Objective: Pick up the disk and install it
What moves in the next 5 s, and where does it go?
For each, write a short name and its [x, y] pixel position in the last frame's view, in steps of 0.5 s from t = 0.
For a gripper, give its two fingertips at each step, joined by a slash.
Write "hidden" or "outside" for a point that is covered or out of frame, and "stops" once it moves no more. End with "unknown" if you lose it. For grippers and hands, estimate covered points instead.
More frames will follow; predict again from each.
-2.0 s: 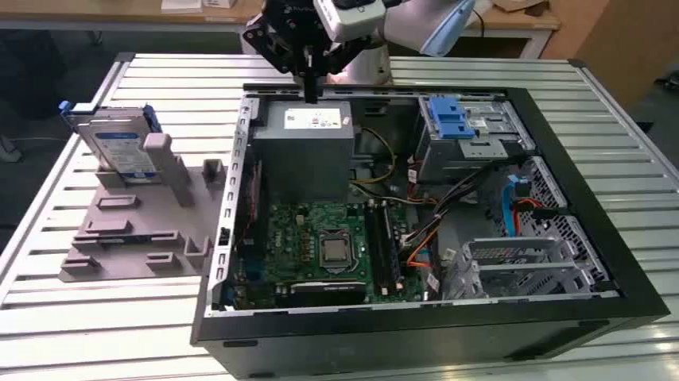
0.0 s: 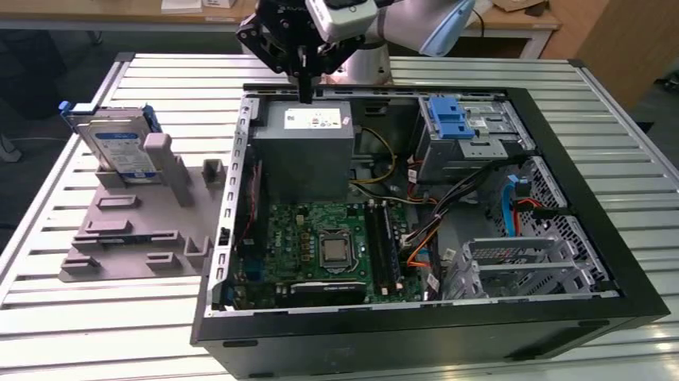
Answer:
gripper: [302, 102]/[309, 102] [298, 101]/[304, 101] [294, 101]/[300, 101] [290, 100]/[297, 100] [288, 100]/[295, 100] [287, 99]/[293, 99] [286, 99]/[292, 99] stops

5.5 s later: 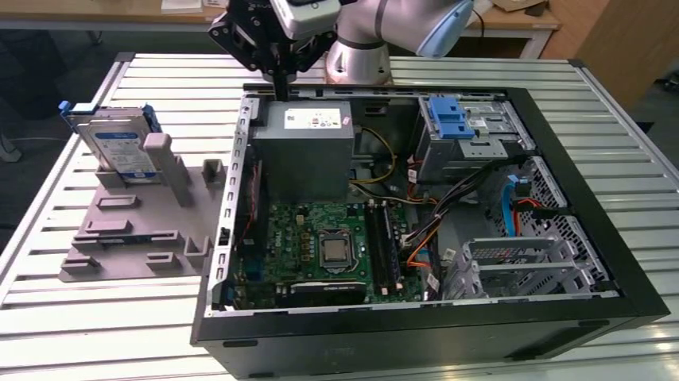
gripper: [279, 101]/[285, 101] [277, 101]/[284, 101] [276, 101]/[282, 101] [274, 101]/[280, 101] [271, 101]/[278, 101] [269, 101]/[276, 101] [267, 101]/[274, 101] [265, 101]/[271, 101] [263, 101]/[269, 101] stops

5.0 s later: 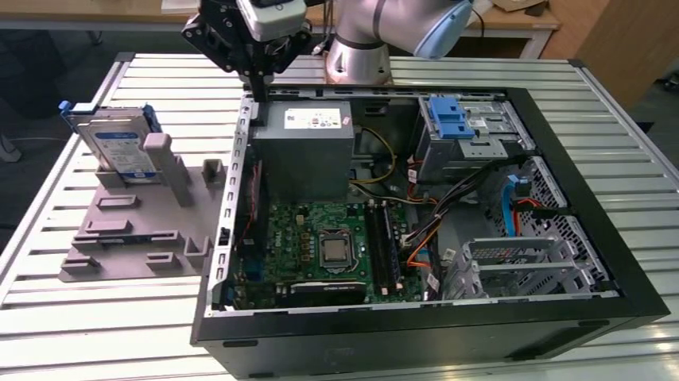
gripper: [258, 102]/[264, 102] [252, 101]/[258, 101] [244, 101]/[251, 101] [237, 100]/[243, 100] [230, 99]/[237, 99] [225, 99]/[231, 99] [219, 98]/[225, 98] [212, 98]/[219, 98] [206, 96]/[212, 96] [199, 96]/[205, 96] [193, 95]/[199, 95]

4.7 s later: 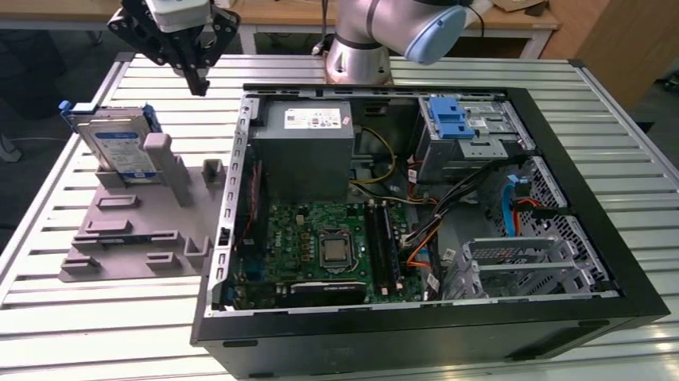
gripper: [196, 95]/[203, 95] [191, 95]/[197, 95] [185, 95]/[191, 95] [180, 95]/[186, 95] [175, 95]/[181, 95] [171, 95]/[178, 95] [168, 96]/[174, 96] [164, 96]/[171, 96] [161, 96]/[167, 96] [157, 96]/[163, 96] [154, 96]/[160, 96]

